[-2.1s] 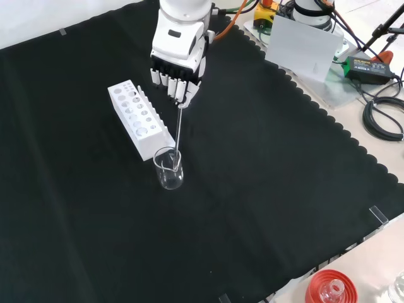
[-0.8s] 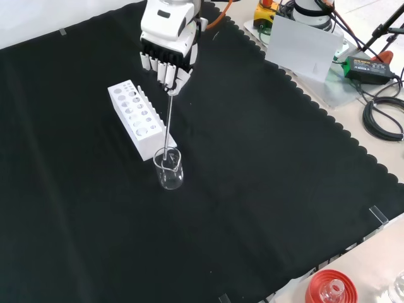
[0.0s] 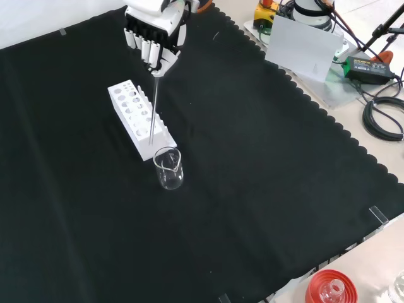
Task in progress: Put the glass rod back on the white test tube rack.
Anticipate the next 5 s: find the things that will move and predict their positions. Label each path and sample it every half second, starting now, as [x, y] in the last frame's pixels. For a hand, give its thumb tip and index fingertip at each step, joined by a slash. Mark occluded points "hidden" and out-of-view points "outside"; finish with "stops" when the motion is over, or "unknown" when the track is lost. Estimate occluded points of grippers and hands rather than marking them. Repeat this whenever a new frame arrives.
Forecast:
clear glass rod: [155, 105] [143, 97] [133, 88] [124, 79] [116, 69] [110, 58] [104, 47] [100, 37] [98, 33] [98, 38] [100, 44]
white five-fingered robot hand: [158, 74]/[153, 70] [145, 66]/[141, 61] [134, 57]/[129, 52] [124, 47]/[119, 42] [116, 35]/[111, 30] [111, 23]/[105, 19] [105, 11]/[98, 8] [103, 1]/[97, 0] [100, 0]/[95, 0] [101, 6]/[95, 6] [103, 11]/[96, 11]

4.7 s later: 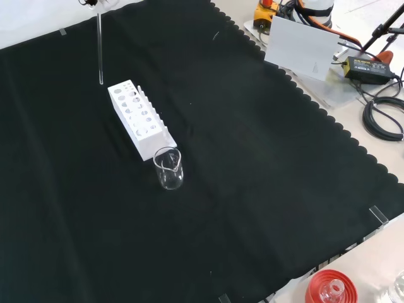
clear glass rod: [100, 42] [100, 45] [108, 60] [107, 61] [107, 59] [108, 57] [110, 57] [112, 58] stops
white five-fingered robot hand: [102, 9]/[96, 9] [103, 12]/[96, 13] [109, 30]/[102, 32] [109, 30]/[103, 32] [108, 27]/[102, 29] [110, 25]/[104, 27] [112, 26]/[106, 28] [114, 28]/[107, 30] stops

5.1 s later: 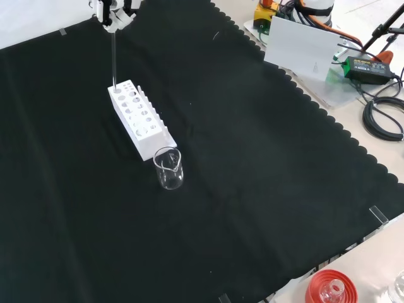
clear glass rod: [114, 57] [119, 59] [120, 61] [121, 64] [120, 66] [119, 65] [119, 68] [117, 79] [114, 81] stops
white five-fingered robot hand: [117, 27]/[110, 29] [121, 29]/[115, 32] [123, 31]/[116, 34] [123, 35]/[117, 38] [122, 37]/[116, 40] [120, 35]/[114, 38] [120, 39]/[113, 42] [117, 53]/[110, 56] [111, 54]/[104, 58] [109, 56]/[101, 60] [108, 57]/[100, 61]

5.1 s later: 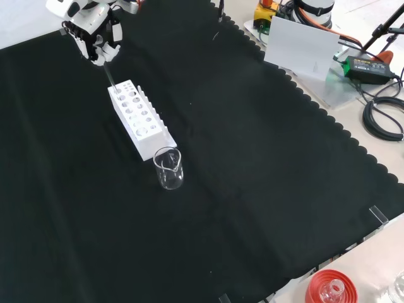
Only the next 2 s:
white five-fingered robot hand: [108, 57]/[100, 61] [113, 52]/[84, 62] [119, 45]/[73, 57] [117, 28]/[69, 36] [120, 23]/[73, 31]

